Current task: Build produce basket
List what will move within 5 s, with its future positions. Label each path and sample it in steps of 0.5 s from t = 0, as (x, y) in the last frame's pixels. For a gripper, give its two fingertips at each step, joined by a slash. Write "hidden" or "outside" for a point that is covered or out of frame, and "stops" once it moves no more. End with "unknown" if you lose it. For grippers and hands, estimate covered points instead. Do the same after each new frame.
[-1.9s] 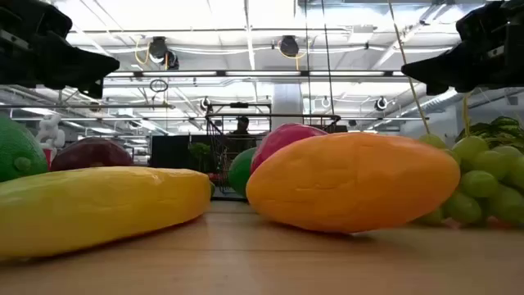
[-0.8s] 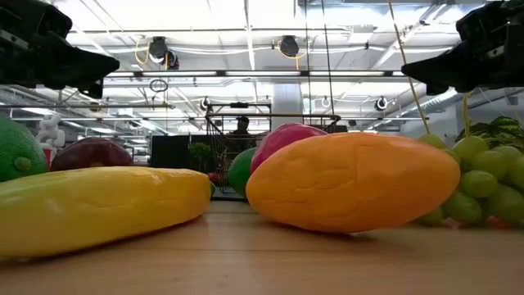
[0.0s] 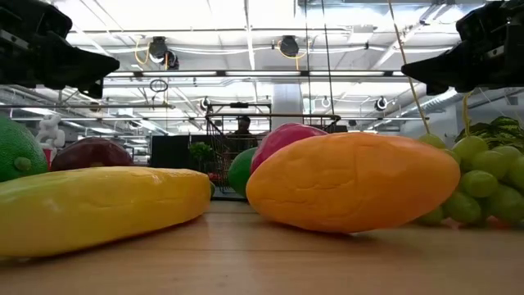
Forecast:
robot's left gripper: (116, 64)/(112, 62) (116, 65)/(112, 62) (116, 64)/(112, 62) (116, 64)/(112, 62) (116, 60)/(113, 58) (116, 54)/(113, 52) (122, 8)/(122, 8) outside outside outside outside
robot's right gripper: (403, 76)/(403, 76) (403, 76)/(403, 76) (403, 76)/(403, 76) (403, 76)/(403, 76) (403, 76)/(403, 76) (403, 77)/(403, 77) (403, 77)/(403, 77) (403, 74)/(403, 74) (403, 53)/(403, 53) outside outside

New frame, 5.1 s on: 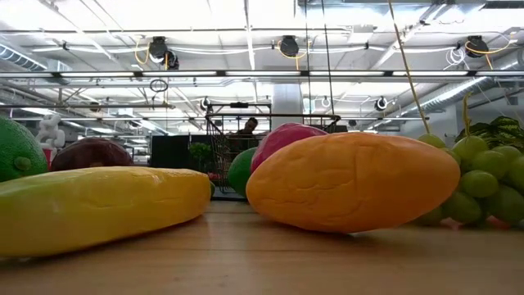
robot's left gripper: outside outside outside (158, 44)/(159, 41) (138, 78)/(148, 69) (122, 124)/(137, 119) (123, 153)/(137, 155) (126, 172)/(135, 175) (127, 183)/(134, 186) (118, 167)/(125, 169) (123, 176)/(132, 178)

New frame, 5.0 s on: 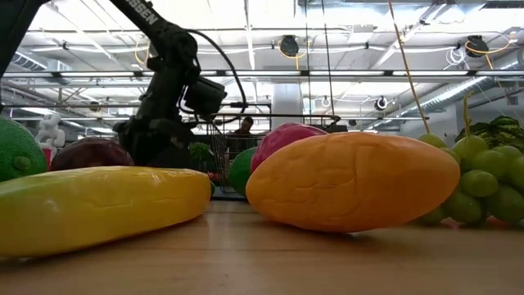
green pear: hidden hidden hidden hidden (112, 105) (165, 39) (198, 1) (196, 6) (196, 2) stops
robot's left gripper: (123, 176)/(132, 178) (123, 191)/(131, 193) (126, 197)/(129, 198) (140, 170)/(140, 170) (152, 99)/(152, 99) (186, 25)/(186, 25) outside (192, 2)/(192, 2) (192, 0)/(192, 0) outside outside

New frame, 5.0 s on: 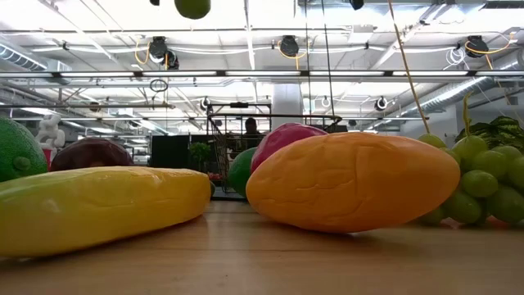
green pear: (192, 1) (195, 0) (221, 33) (242, 82) hidden hidden hidden hidden hidden hidden hidden
robot's left gripper: outside outside (226, 1)/(226, 1) (252, 59)/(252, 59) (265, 102)/(265, 102) (266, 120)/(266, 119) (261, 102)/(267, 99) (215, 48)/(222, 41) (167, 49)/(173, 40) (170, 64)/(177, 57) (178, 63)/(185, 55)
robot's right gripper: outside outside/(307, 1) outside outside outside outside outside/(344, 2) (368, 43)/(376, 50) (380, 107)/(409, 120) (415, 146)/(451, 153) (413, 169)/(447, 177)

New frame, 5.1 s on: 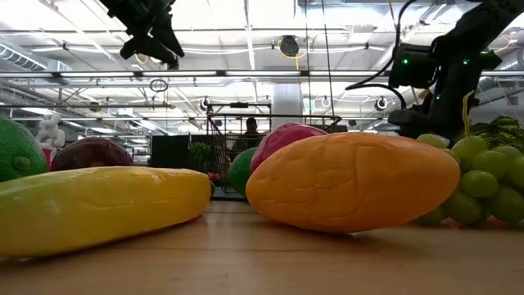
red-yellow mango: hidden hidden (384, 129) hidden hidden hidden hidden hidden (327, 0) (326, 2) (326, 6)
robot's left gripper: (178, 63)/(185, 55) (177, 64)/(185, 55) (178, 63)/(186, 53) (180, 59)/(188, 48) (182, 51)/(189, 38) (182, 50)/(189, 36) (182, 51)/(189, 40) (182, 51)/(189, 40) (183, 49)/(189, 37) (183, 45)/(189, 32) (182, 41)/(188, 27)
robot's right gripper: (409, 172)/(441, 180) (423, 183)/(439, 187) (383, 130)/(402, 150) (346, 27)/(351, 54) outside/(327, 3) outside outside outside outside outside outside

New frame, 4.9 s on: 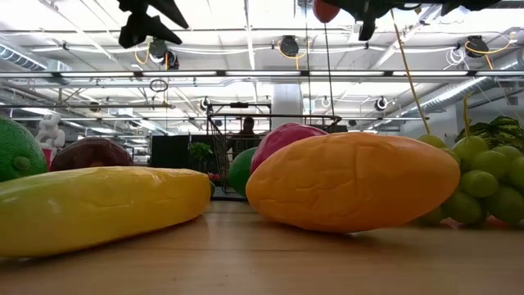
red-yellow mango: (326, 7) (326, 2) (328, 0) (312, 16) (295, 32) (287, 66) (300, 107) hidden hidden hidden hidden
robot's left gripper: (182, 42)/(188, 27) (182, 41)/(188, 27) (182, 42)/(188, 27) (182, 42)/(188, 27) (182, 44)/(189, 30) (182, 44)/(189, 31) (182, 42)/(188, 28) (178, 43)/(185, 29) (156, 57)/(162, 43) (147, 54)/(150, 40) (126, 44)/(125, 24)
robot's right gripper: outside outside/(321, 1) outside/(321, 4) outside/(322, 14) (305, 10)/(308, 36) (278, 66)/(292, 87) (298, 113)/(317, 128) (298, 113)/(324, 132) (287, 64)/(306, 90) (310, 9)/(320, 39) (321, 11)/(328, 37)

